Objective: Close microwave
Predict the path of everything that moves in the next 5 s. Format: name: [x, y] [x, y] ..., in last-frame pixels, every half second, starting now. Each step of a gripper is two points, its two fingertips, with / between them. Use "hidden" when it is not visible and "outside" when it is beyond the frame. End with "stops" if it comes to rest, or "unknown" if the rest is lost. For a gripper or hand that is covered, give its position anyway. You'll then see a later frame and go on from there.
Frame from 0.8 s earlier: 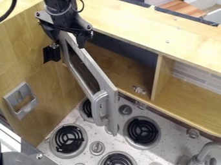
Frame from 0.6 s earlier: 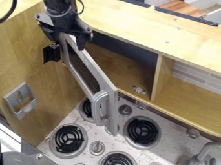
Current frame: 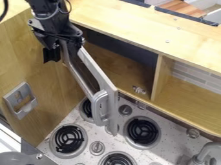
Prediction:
gray microwave door: [88, 75] [88, 75] [88, 75] [89, 74] [92, 72] [97, 69] [103, 64] [105, 62] [106, 61] stops
black robot gripper: [49, 50]/[73, 58] [45, 69]/[67, 78] [55, 83]/[76, 95] [70, 80]/[91, 93] [84, 78]/[106, 90] [98, 76]/[120, 86] [109, 71]/[132, 79] [120, 67]/[143, 73] [125, 64]/[148, 69] [127, 63]/[150, 68] [111, 55]/[136, 61]

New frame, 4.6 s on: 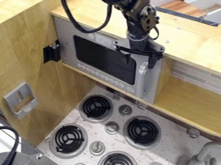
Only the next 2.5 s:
black robot gripper: [128, 63]/[151, 68] [107, 53]/[132, 59] [86, 43]/[113, 49] [78, 39]/[106, 45] stops

